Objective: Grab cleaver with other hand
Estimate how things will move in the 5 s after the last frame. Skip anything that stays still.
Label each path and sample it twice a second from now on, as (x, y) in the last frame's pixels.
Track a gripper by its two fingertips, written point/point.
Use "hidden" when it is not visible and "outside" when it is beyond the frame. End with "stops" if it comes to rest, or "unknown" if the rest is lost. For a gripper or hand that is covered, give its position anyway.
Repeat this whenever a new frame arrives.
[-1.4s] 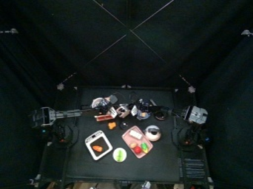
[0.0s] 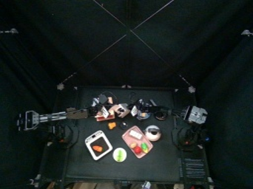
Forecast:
toy cleaver: (115, 107) (115, 114) (116, 121) (116, 128) (116, 134) (116, 140) (117, 140) stops
left gripper: (110, 109)/(110, 107) (110, 115)/(110, 113) (110, 121)/(110, 119) (109, 128)/(109, 126) (109, 133)/(110, 131) (110, 139)/(111, 137) stops
right gripper: (128, 105)/(128, 107) (130, 108)/(130, 110) (132, 111)/(132, 113) (134, 114)/(134, 116) (131, 131)/(131, 133) (129, 137)/(129, 140) (129, 138)/(129, 144) (127, 138)/(128, 146) (124, 137)/(126, 146) (124, 138)/(125, 144) (126, 138)/(126, 141)

